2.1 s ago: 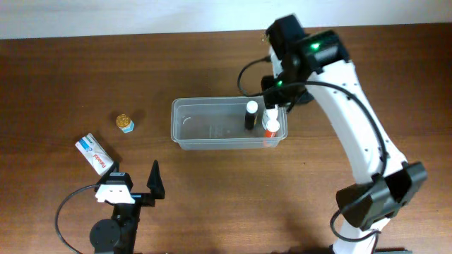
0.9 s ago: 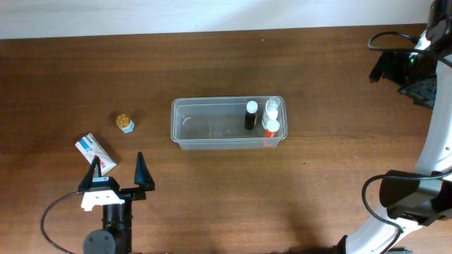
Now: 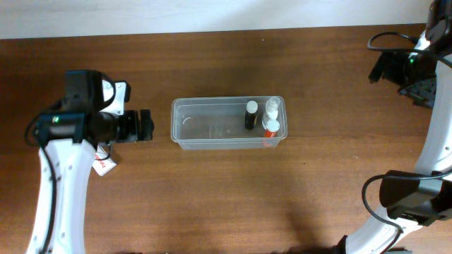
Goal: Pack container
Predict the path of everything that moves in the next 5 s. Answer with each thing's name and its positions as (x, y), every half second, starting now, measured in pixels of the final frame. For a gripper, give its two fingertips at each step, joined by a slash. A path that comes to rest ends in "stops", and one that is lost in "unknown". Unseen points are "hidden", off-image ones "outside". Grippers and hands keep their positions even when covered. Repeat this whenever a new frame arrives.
white Panadol box: (95, 154) (95, 154) (95, 154) (95, 154) (95, 154) (96, 154) (97, 153) (103, 148) (122, 124) (150, 101) (188, 107)
robot's left gripper: (116, 130)/(152, 127) (93, 157)/(123, 137) (85, 162)/(113, 141) (88, 164)/(115, 143) (87, 165)/(114, 145) (88, 160)/(109, 144) (93, 162)/(111, 148) (99, 160)/(108, 153) (94, 140)/(104, 132) (149, 102)/(161, 101) (200, 101)/(210, 109)

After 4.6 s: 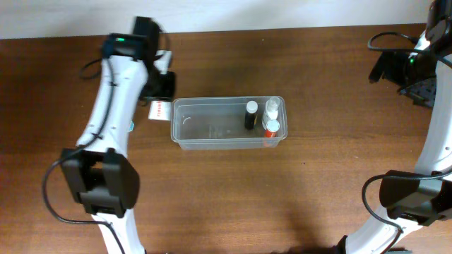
white Panadol box: (162, 97) (194, 110) (215, 120) (218, 126) (218, 131) (218, 134) stops
robot's left gripper: (160, 98)/(173, 99) (205, 102)/(214, 112) (210, 117)/(214, 128) (216, 116)/(217, 128) (217, 118)/(217, 130) (218, 110)/(218, 135) (217, 79)/(228, 111) (122, 78)/(161, 83) (104, 99)/(141, 95) (111, 109)/(145, 105) (114, 119)/(146, 115)

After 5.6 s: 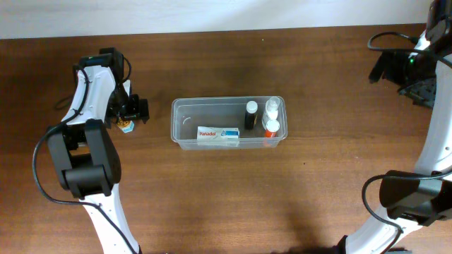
small jar with gold lid and blue label: (125, 123) (125, 123) (126, 123) (128, 123) (130, 113) (155, 102) (181, 106) (196, 113) (198, 119) stops
robot's left gripper: (113, 127)/(145, 122) (115, 126)/(146, 121) (126, 126)/(140, 124) (127, 129)/(140, 127) (127, 116)/(141, 113) (154, 104)/(168, 104) (182, 106)/(195, 109) (192, 113)/(205, 117) (194, 119)/(206, 122) stops

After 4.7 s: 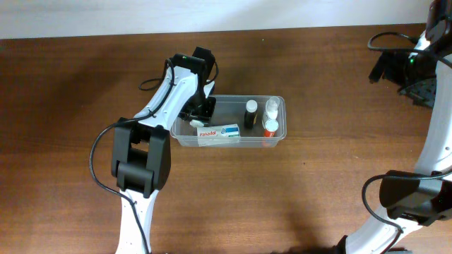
robot's left gripper: (193, 119)/(207, 122) (186, 114)/(211, 119) (181, 92)/(217, 98) (172, 88)/(211, 95) (121, 24)/(177, 34) (107, 78)/(153, 83) (113, 134)/(156, 140) (120, 150)/(160, 156) (127, 160)/(163, 164) stops

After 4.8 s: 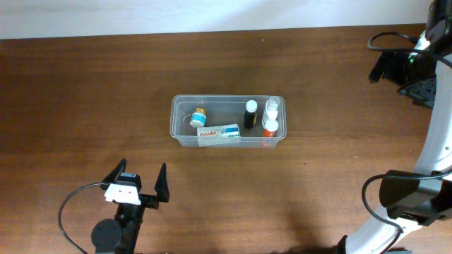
robot's right gripper: (372, 82)/(409, 101) (360, 81)/(399, 97) (359, 96)/(411, 106) (374, 135)/(430, 139) (328, 142)/(373, 134) (309, 152)/(348, 143) (311, 153)/(348, 147) (310, 156)/(346, 151) stops

